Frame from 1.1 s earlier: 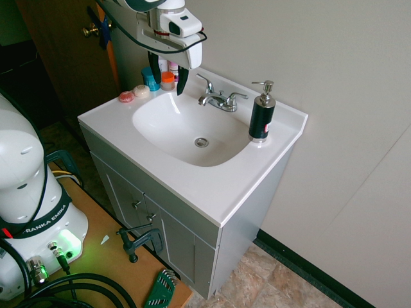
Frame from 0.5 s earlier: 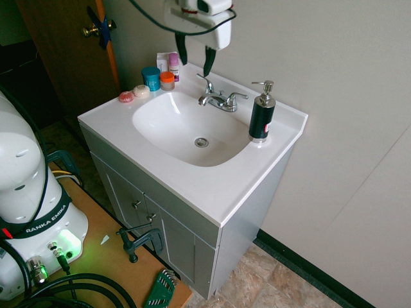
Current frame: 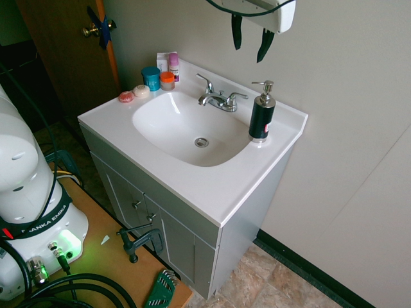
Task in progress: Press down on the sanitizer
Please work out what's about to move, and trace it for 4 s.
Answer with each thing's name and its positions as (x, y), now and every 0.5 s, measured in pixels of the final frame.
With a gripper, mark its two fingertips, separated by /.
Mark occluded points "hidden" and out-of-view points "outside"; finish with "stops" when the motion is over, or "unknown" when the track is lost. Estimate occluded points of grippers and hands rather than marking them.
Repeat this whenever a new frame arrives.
gripper: (260, 60)/(240, 48) (271, 66)/(256, 57) (273, 70)/(267, 66) (265, 81)/(265, 81) (269, 78)/(269, 78) (268, 81)/(268, 81) (269, 86)/(269, 86) (269, 68)/(269, 68) (236, 66)/(232, 64)

